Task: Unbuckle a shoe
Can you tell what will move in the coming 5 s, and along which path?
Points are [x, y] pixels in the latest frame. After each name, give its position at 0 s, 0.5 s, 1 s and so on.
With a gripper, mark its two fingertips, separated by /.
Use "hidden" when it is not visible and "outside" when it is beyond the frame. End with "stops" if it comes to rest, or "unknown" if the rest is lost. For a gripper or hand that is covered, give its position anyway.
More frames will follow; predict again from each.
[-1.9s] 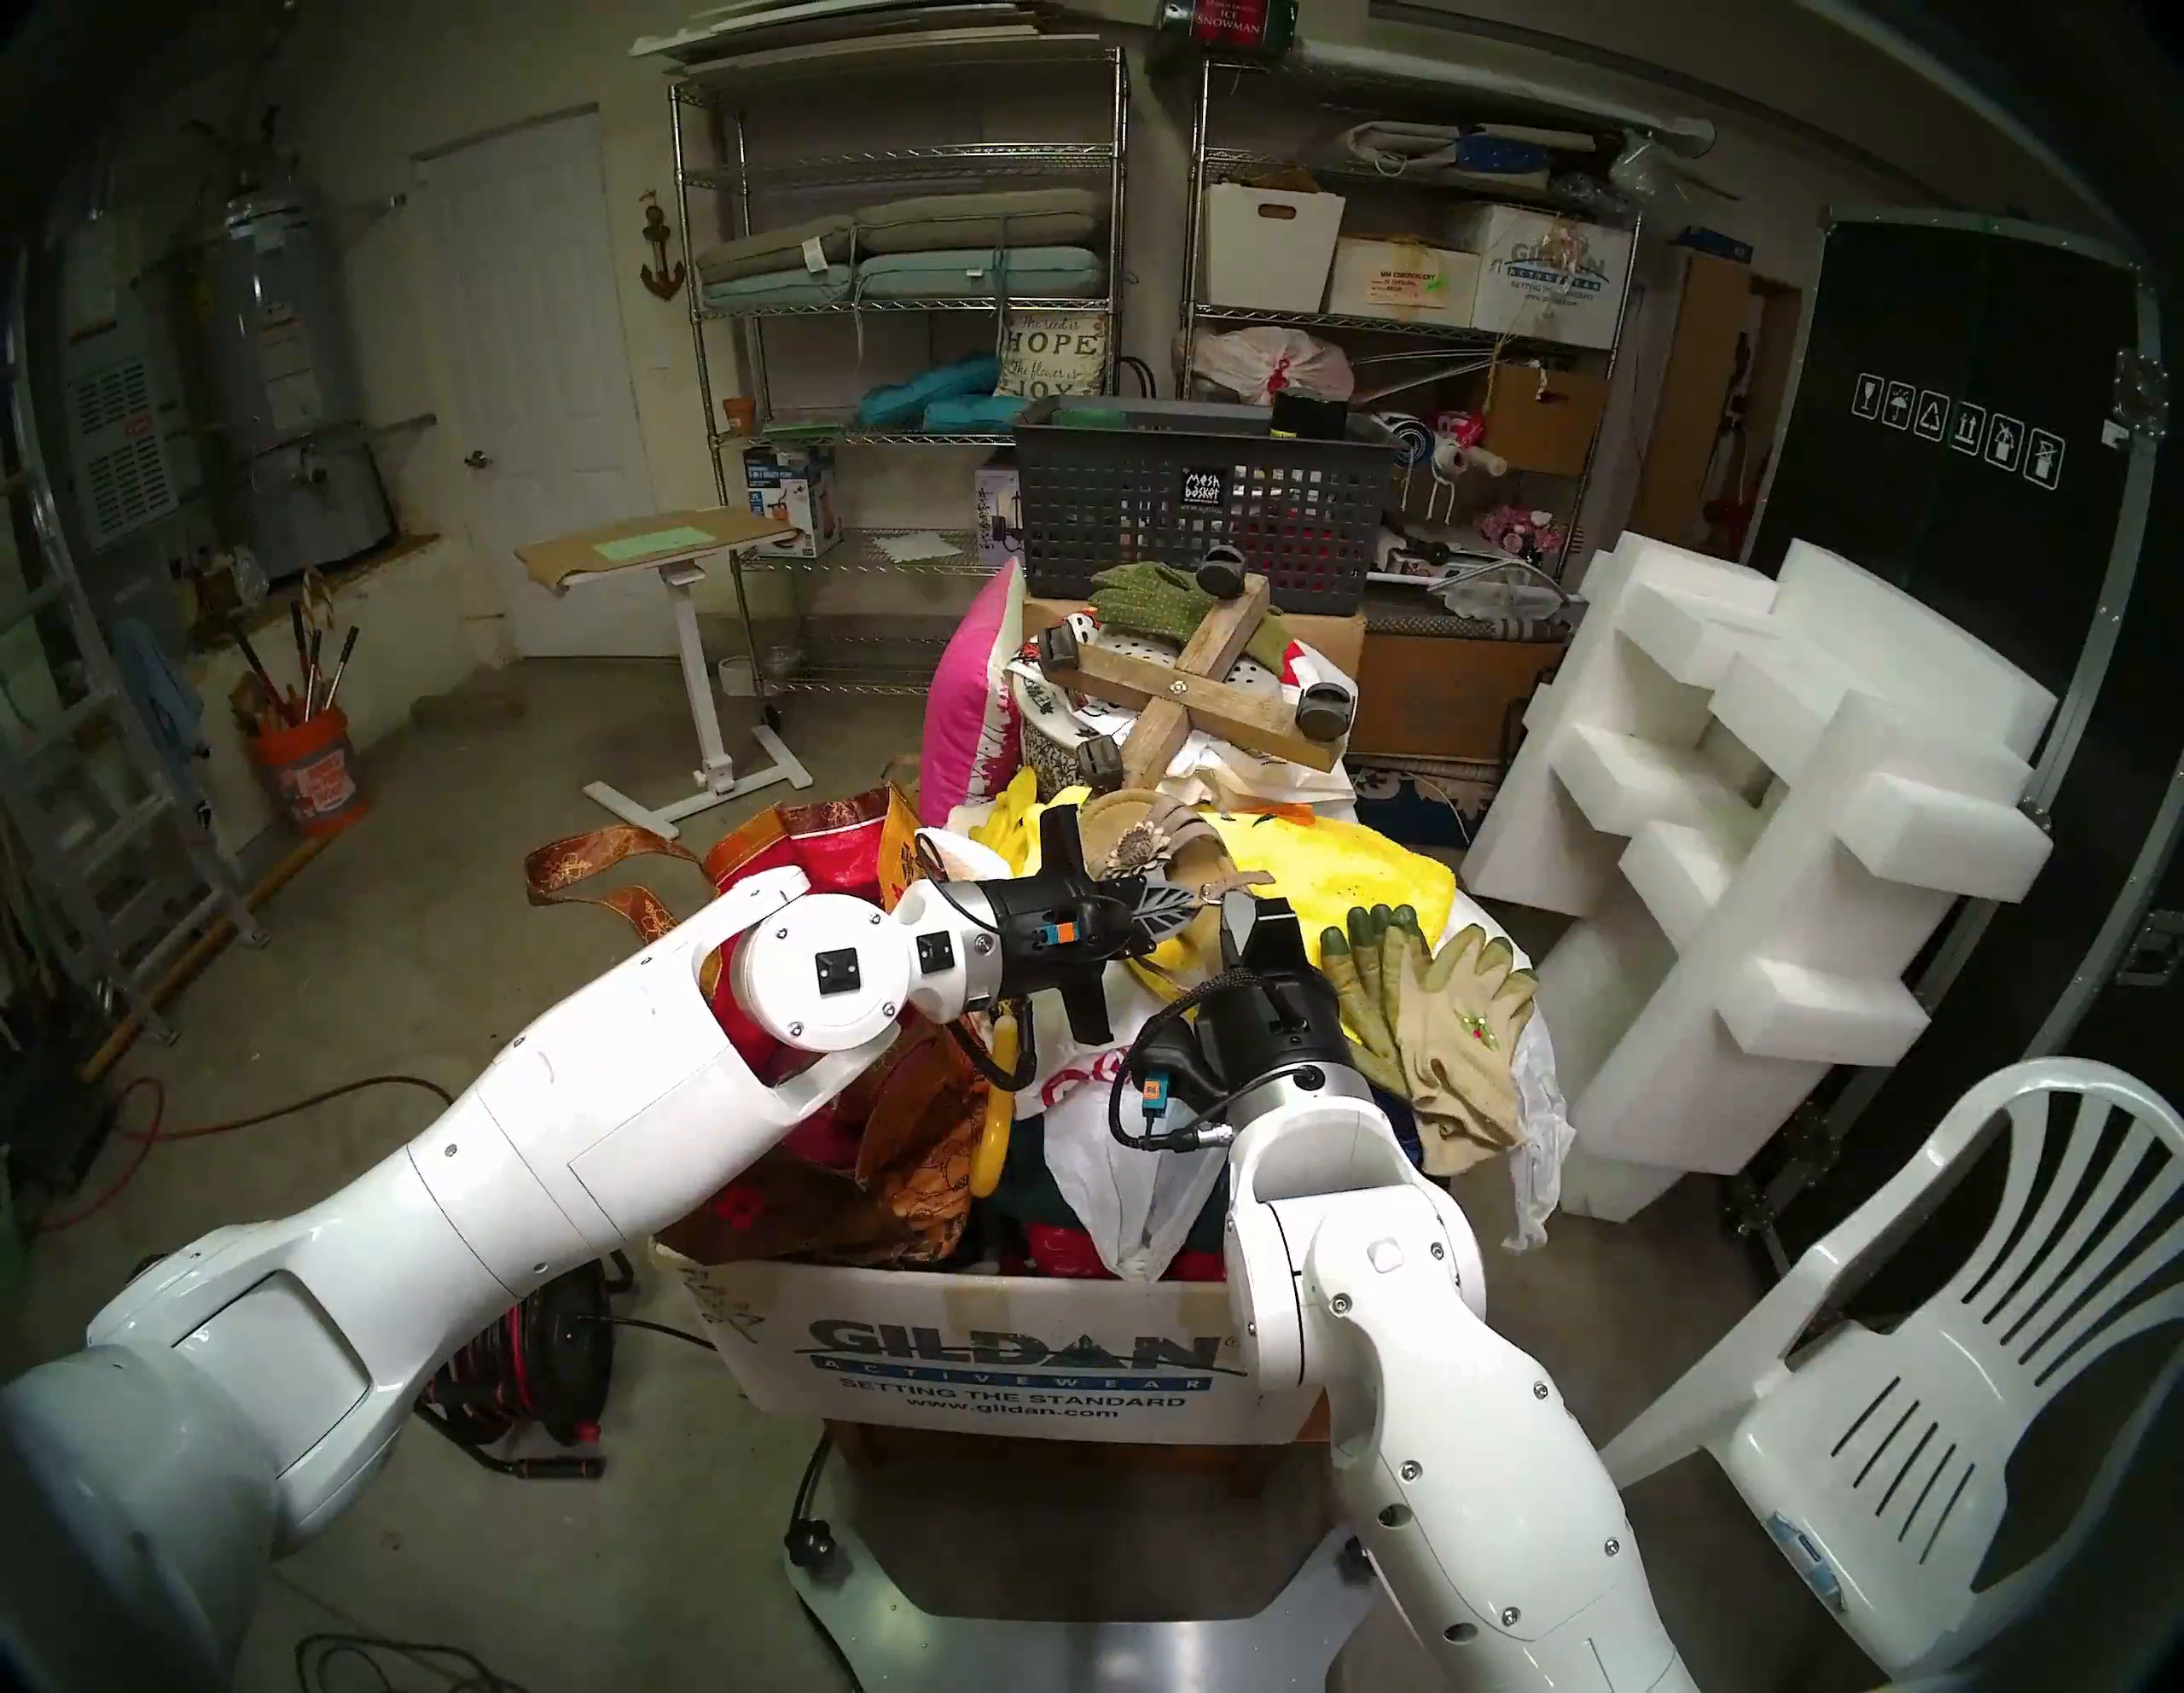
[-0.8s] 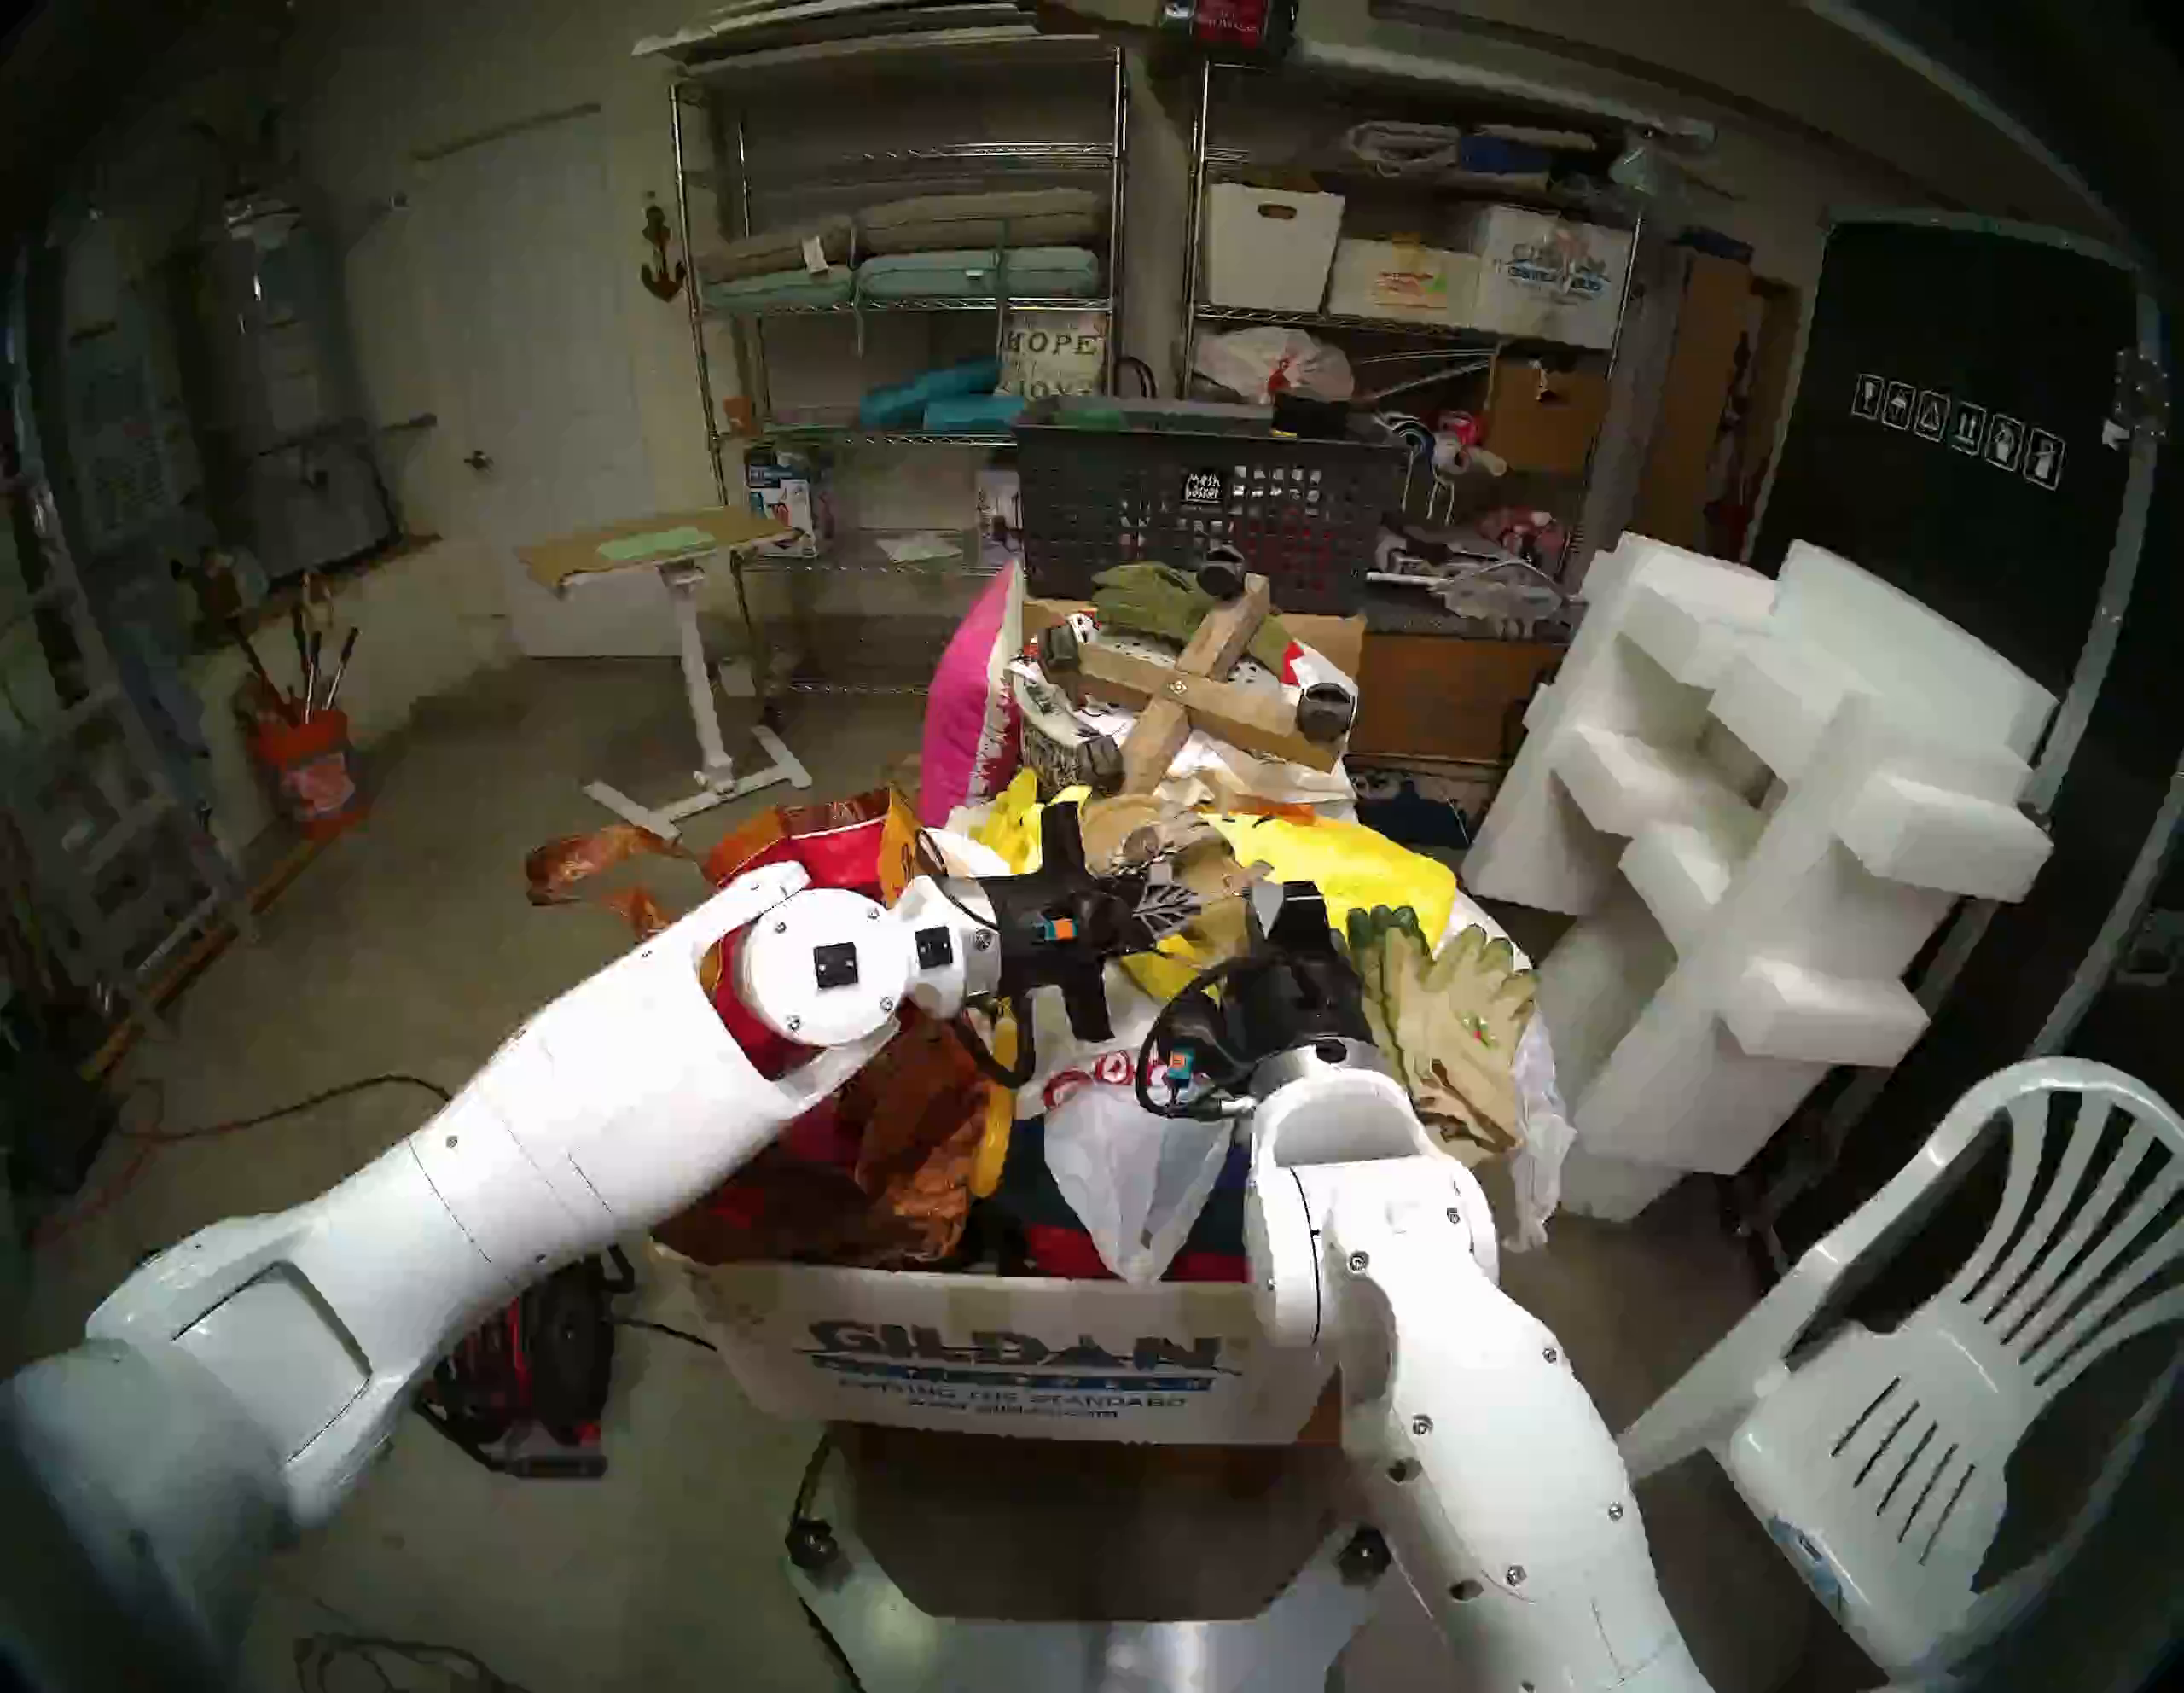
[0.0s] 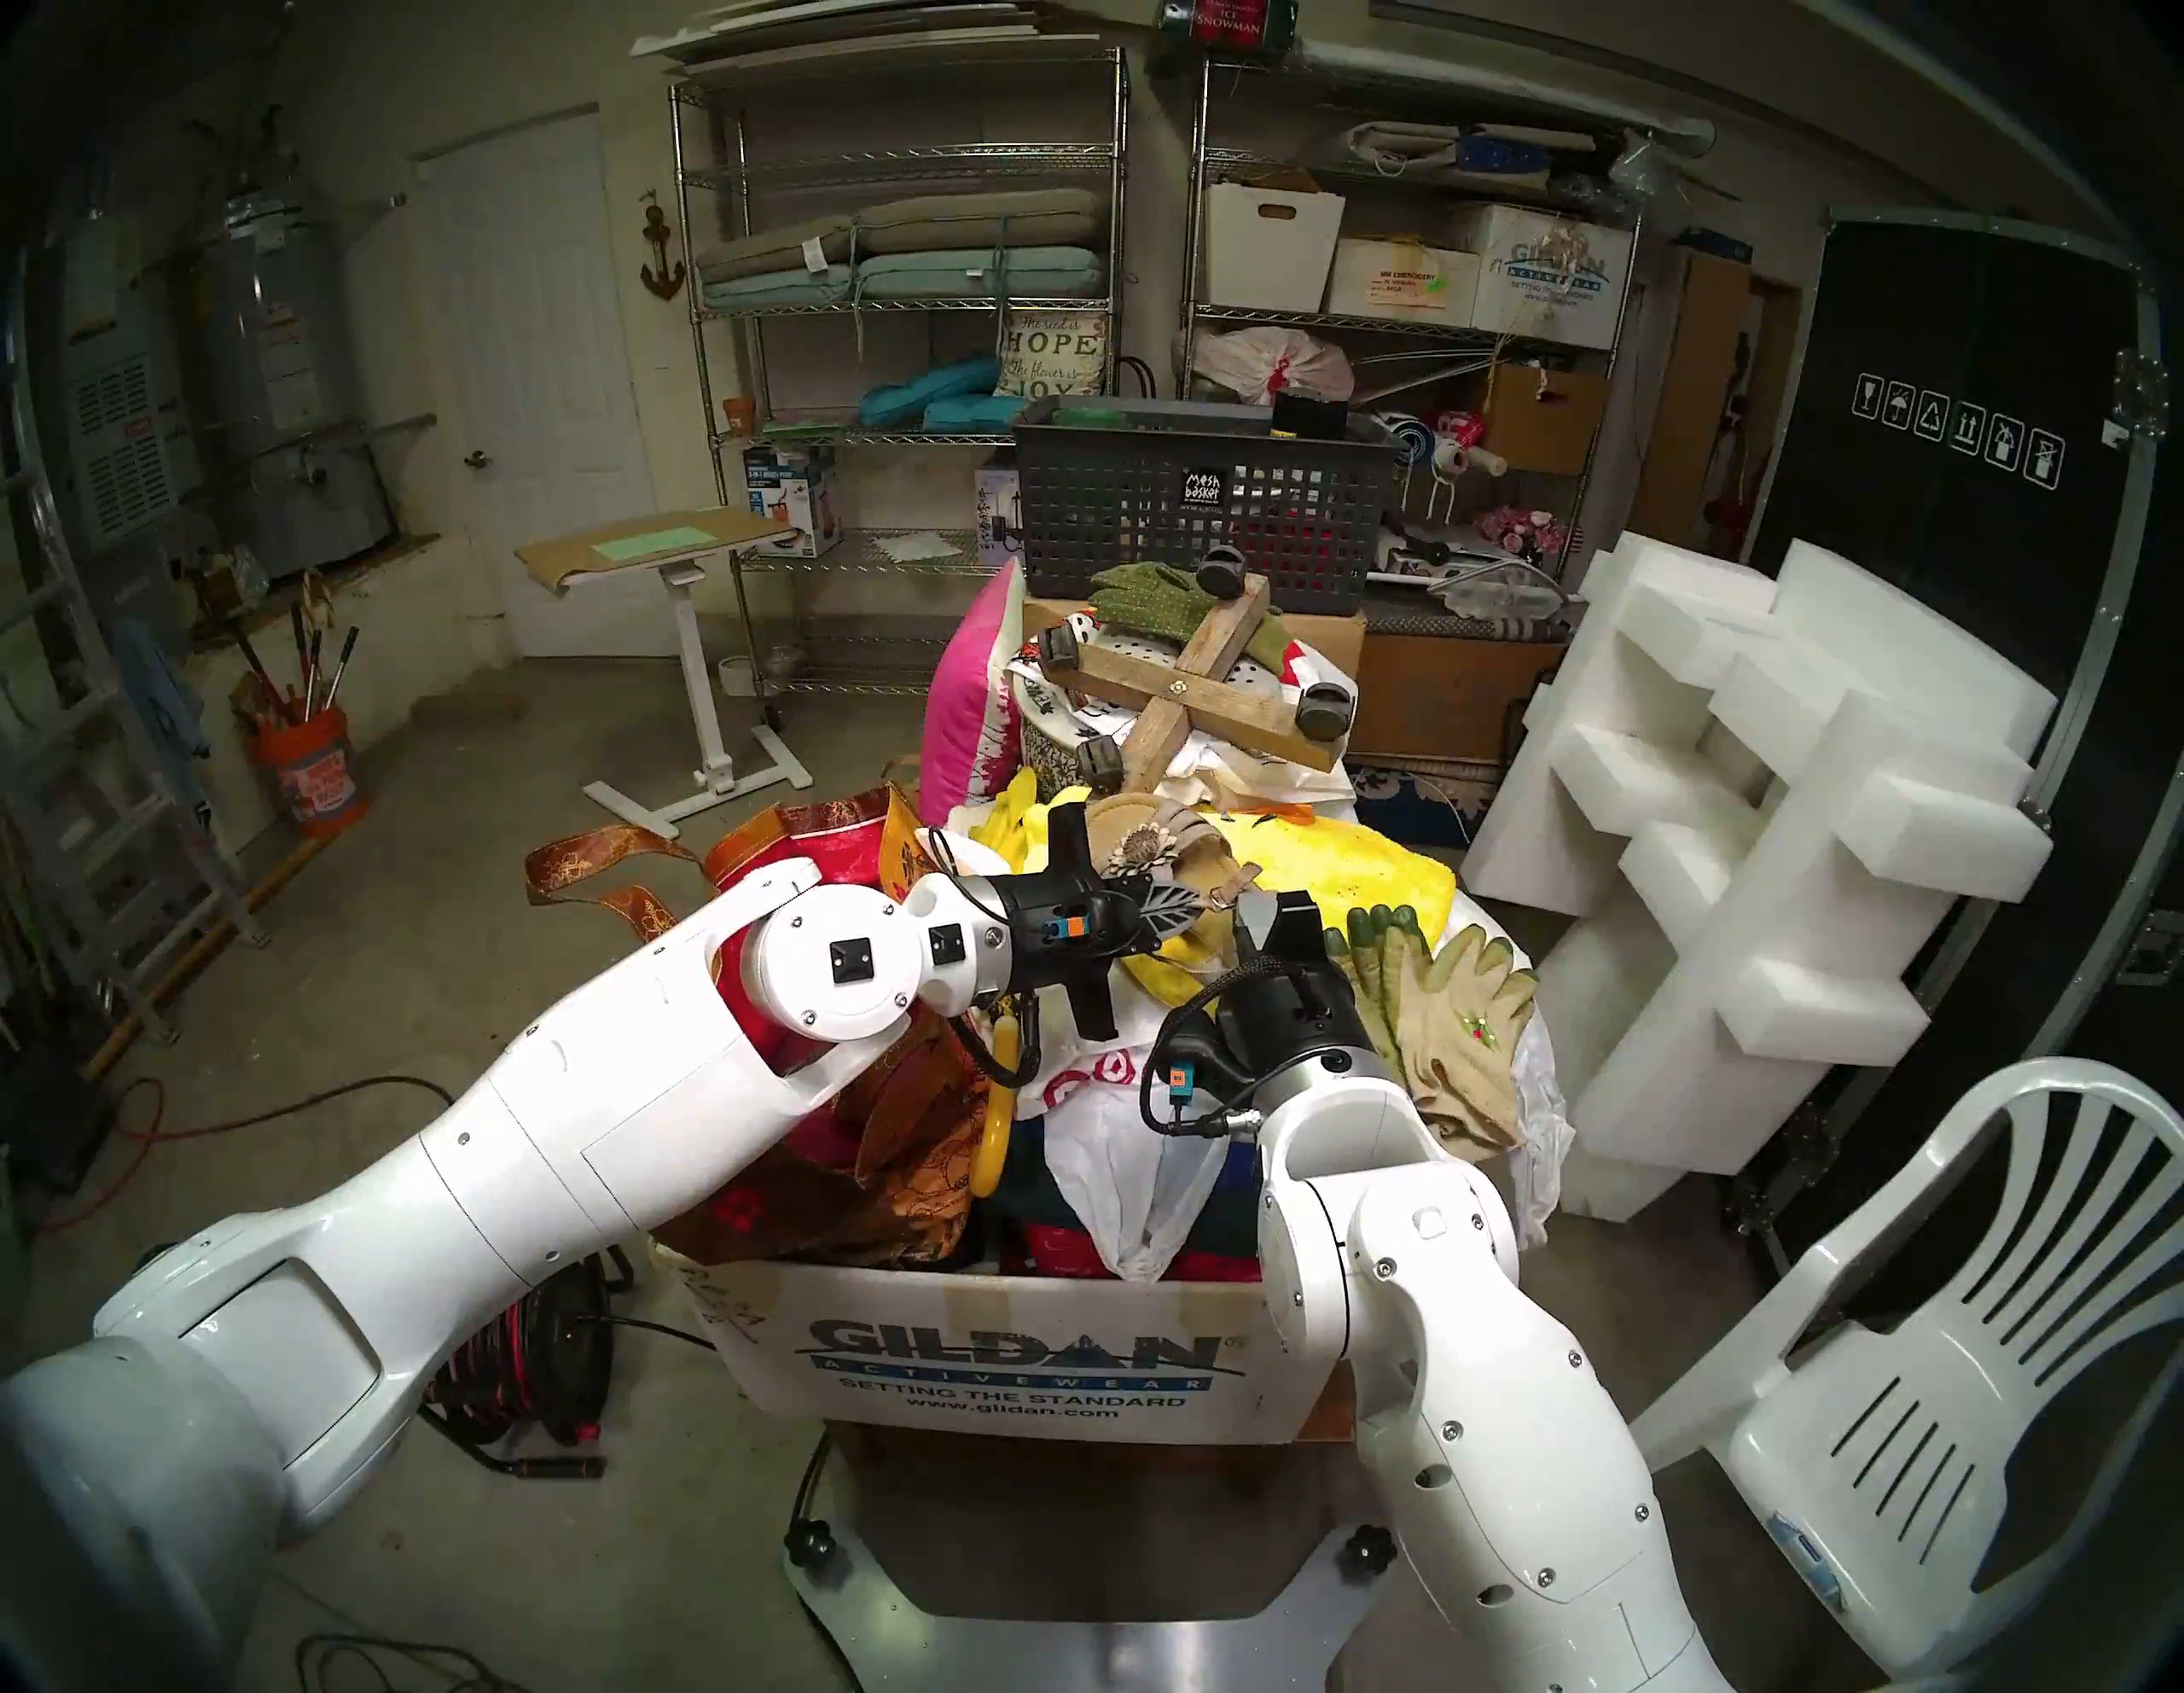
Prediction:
robot's left gripper: [1208, 899]/[1209, 902] [1214, 897]/[1214, 901] [1222, 897]/[1223, 901] [1229, 902]/[1230, 906] [1235, 903]/[1235, 907] [1227, 903]/[1228, 907] [1232, 904]/[1232, 908] stops
robot's right gripper: [1240, 893]/[1239, 896] [1251, 905]/[1250, 909] [1267, 911]/[1267, 914] [1286, 901]/[1285, 905] [1294, 894]/[1293, 897] [1251, 892]/[1250, 896] [1269, 894]/[1268, 897] [1295, 911]/[1294, 914] [1305, 923]/[1304, 926] [1303, 928]/[1302, 932] [1283, 926]/[1282, 929]

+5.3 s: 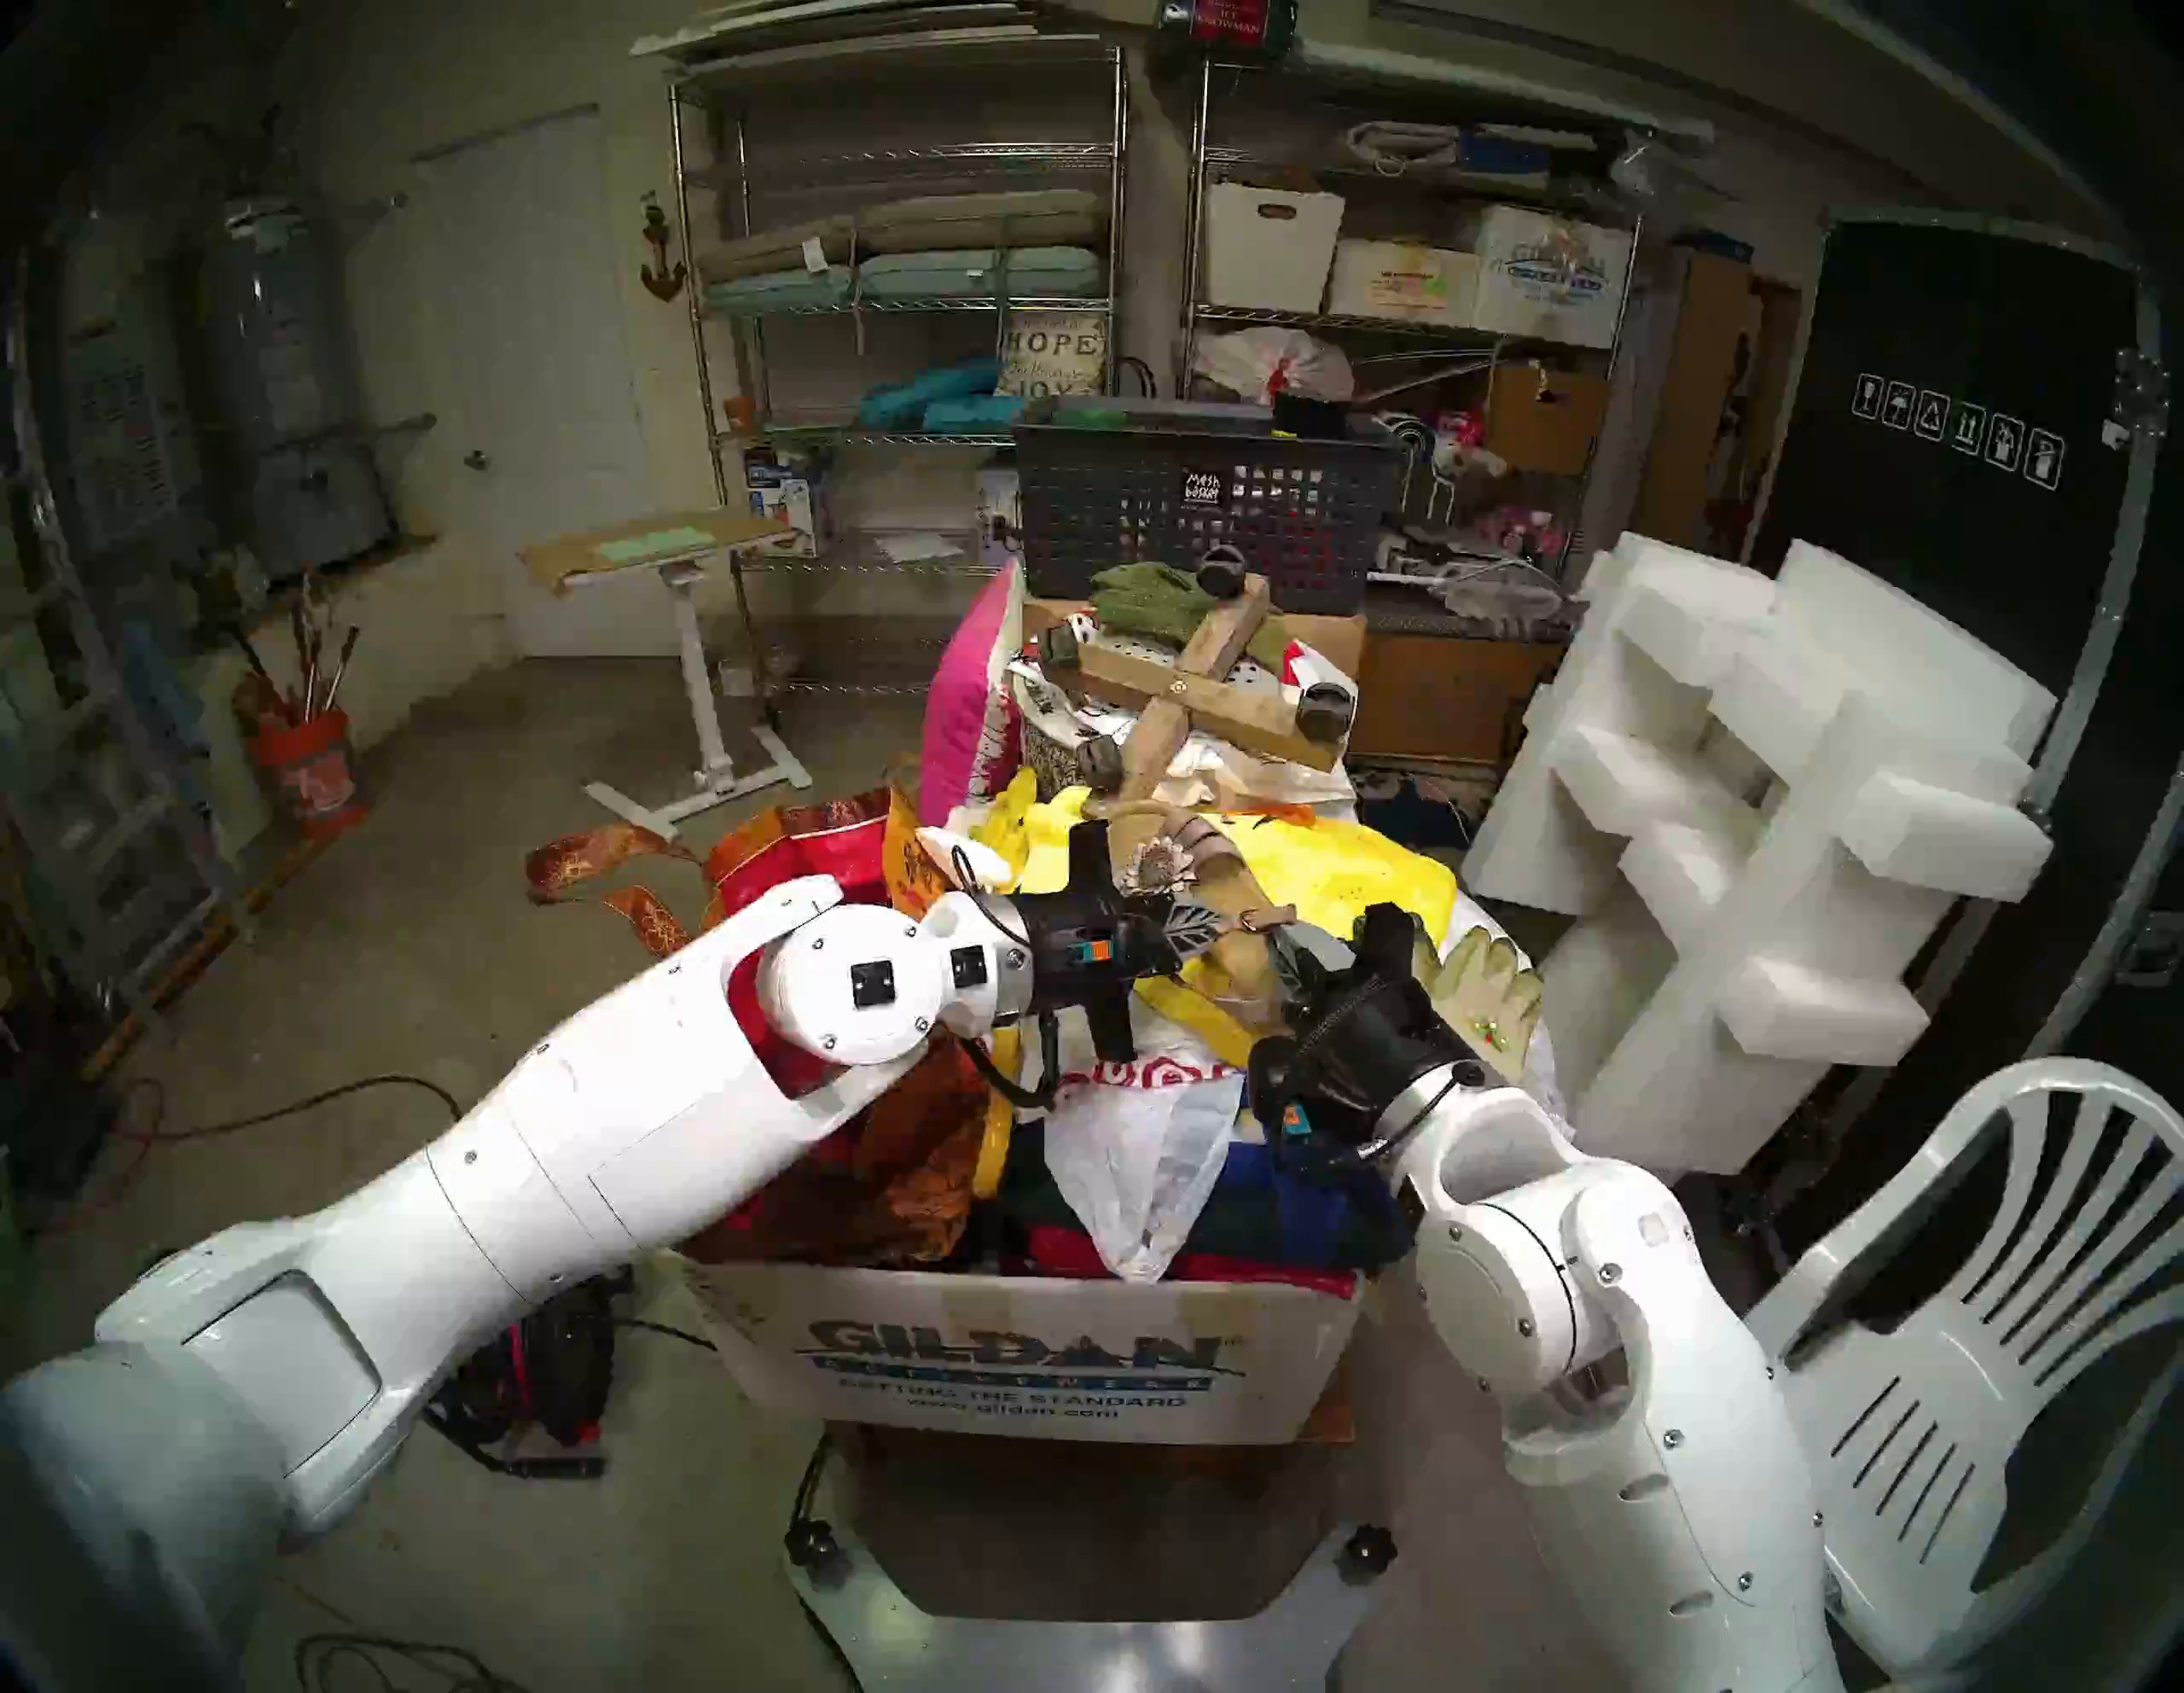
robot's right gripper: [1272, 917]/[1271, 921] [1282, 901]/[1282, 904] [1262, 906]/[1261, 910] [1257, 921]/[1256, 924] [1299, 907]/[1298, 910] [1278, 902]/[1277, 906] [1278, 897]/[1277, 901] [1269, 893]/[1269, 897] [1254, 894]/[1253, 898] [1285, 883]/[1284, 886] [1315, 873]/[1314, 876]

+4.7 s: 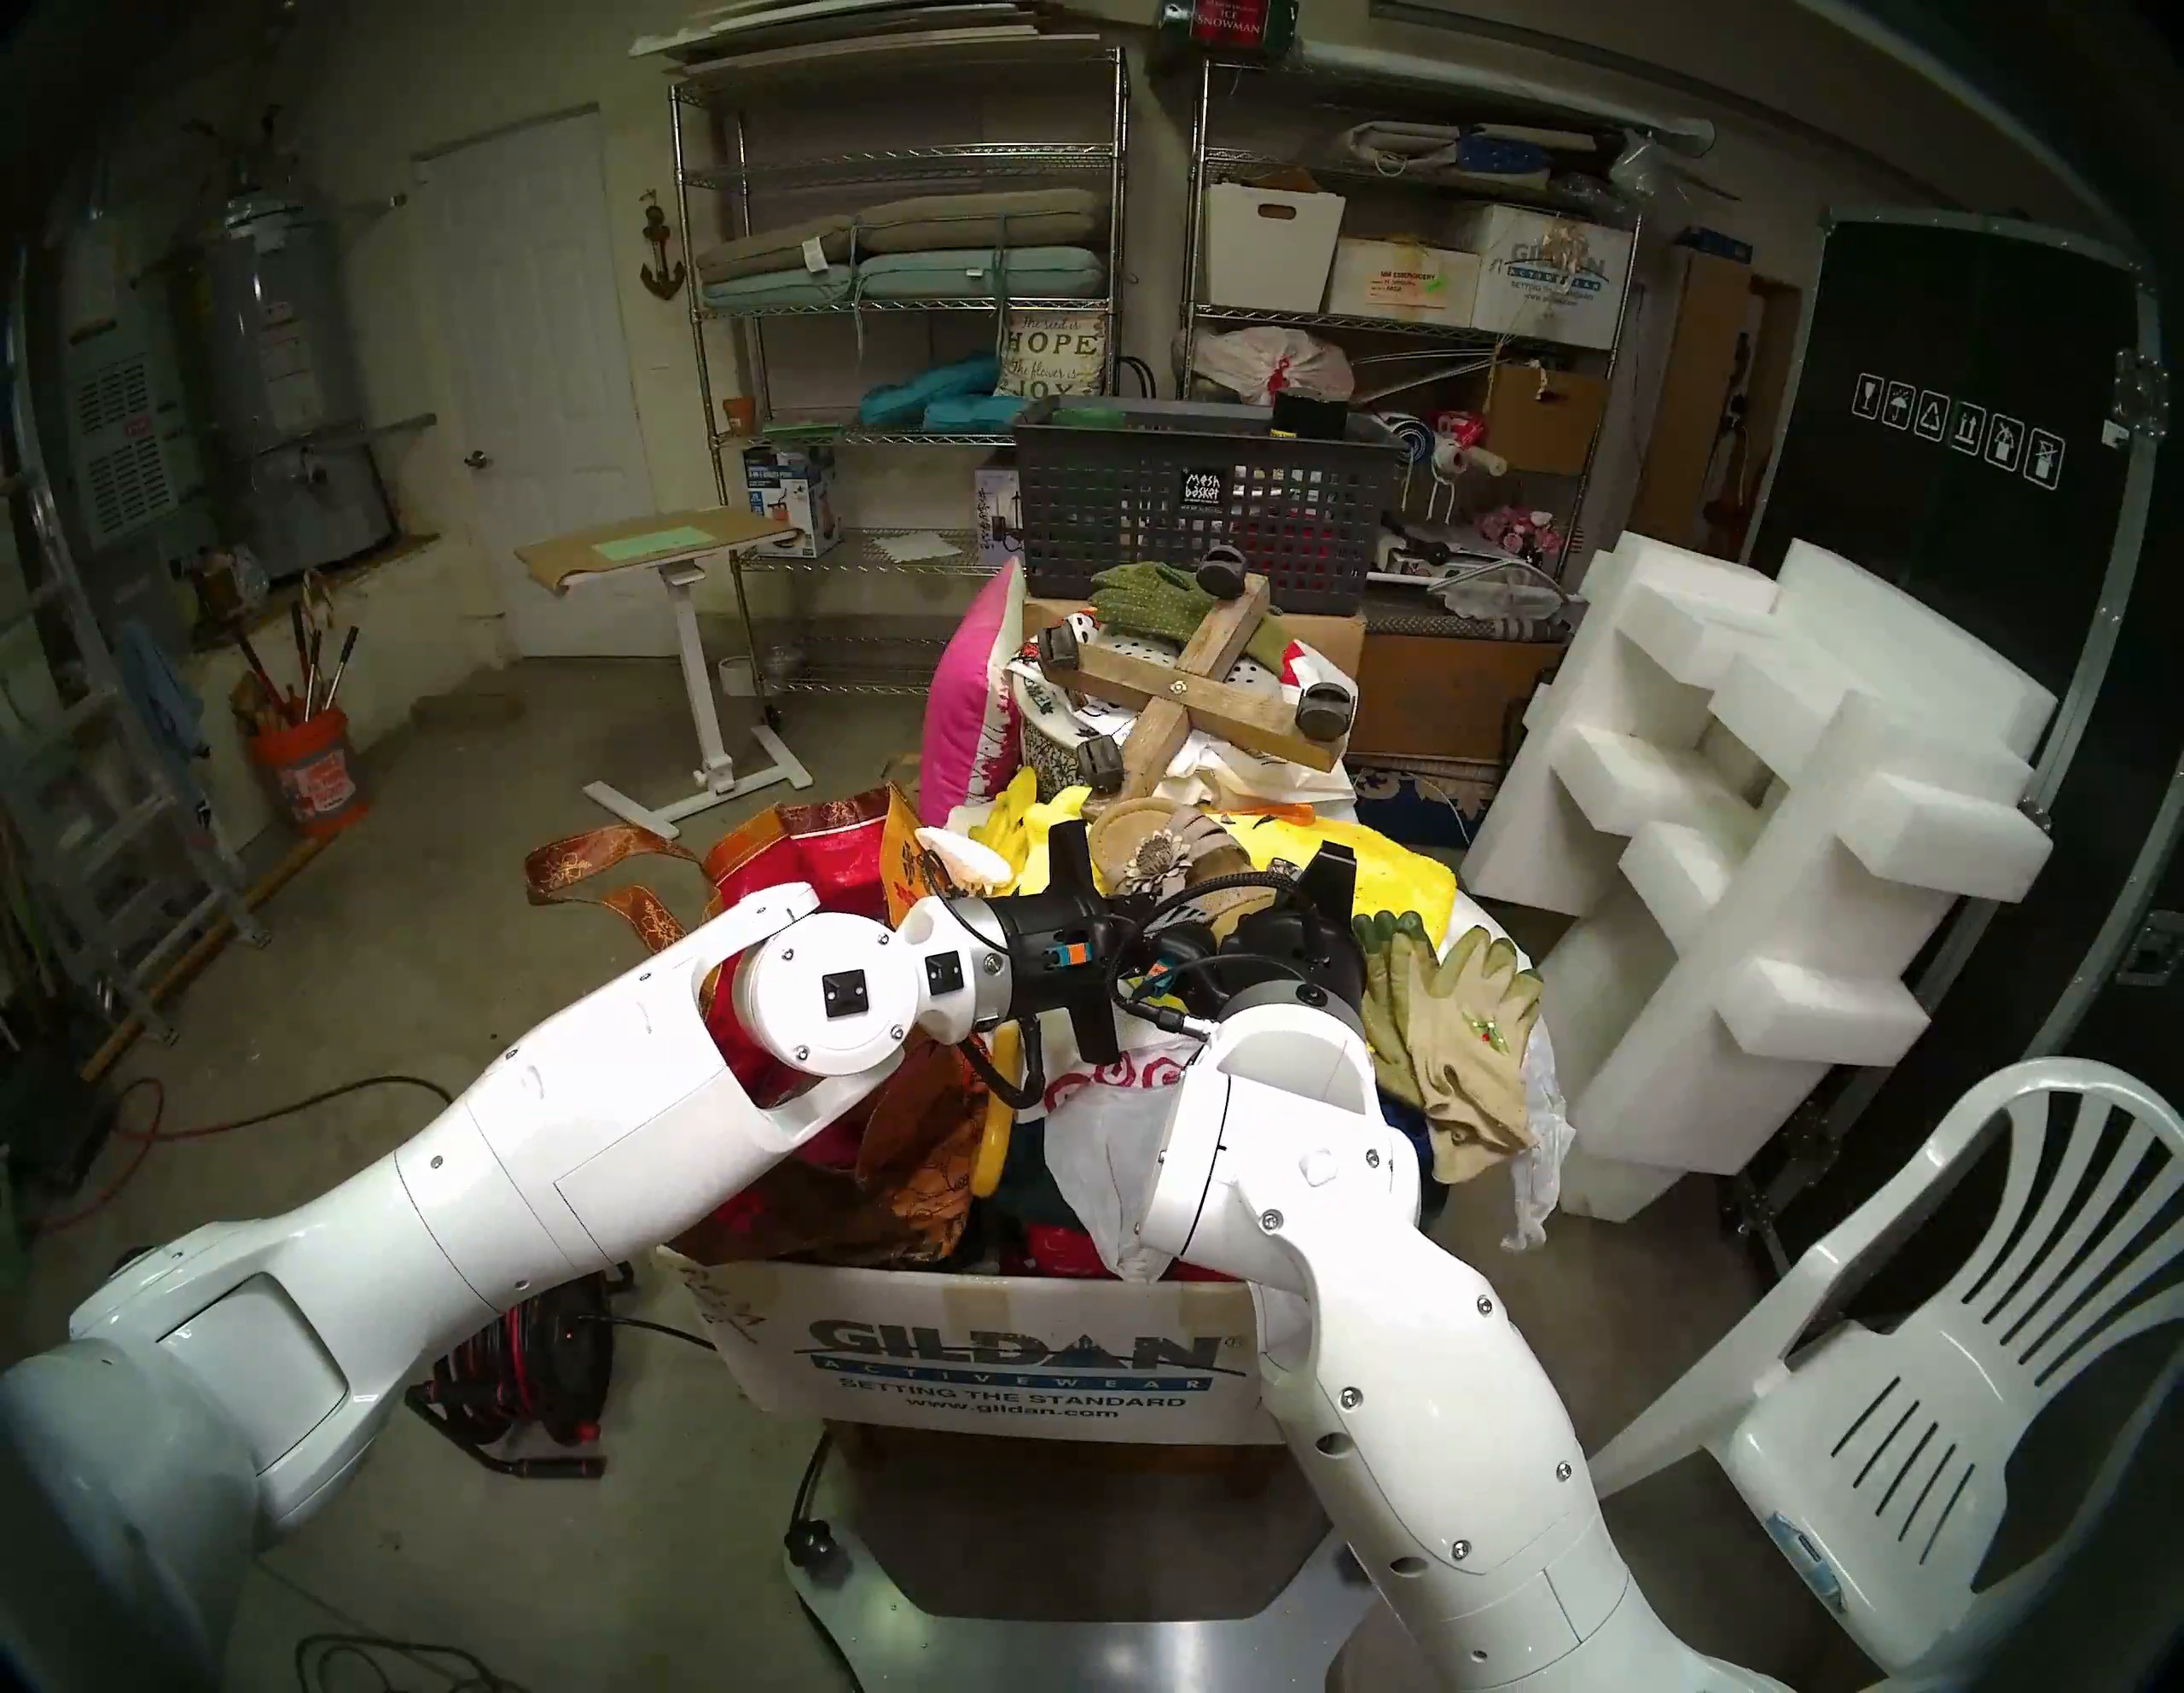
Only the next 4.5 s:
tan buckled sandal: [1191, 905] [1204, 908] [1217, 911] [1221, 920] stops
robot's left gripper: [1213, 915]/[1213, 919] [1215, 899]/[1215, 903] [1209, 809]/[1210, 813] [1202, 771]/[1215, 818] [1193, 717]/[1226, 820] [1193, 655]/[1234, 766] [1163, 608]/[1211, 726] [1131, 651]/[1182, 770] stops
robot's right gripper: [1302, 874]/[1301, 877] [1319, 875]/[1318, 878] [1309, 872]/[1308, 876] [1295, 869]/[1293, 872] [1297, 862]/[1278, 884] [1348, 791]/[1260, 870] [1433, 712]/[1328, 788] [1467, 697]/[1359, 773] stops

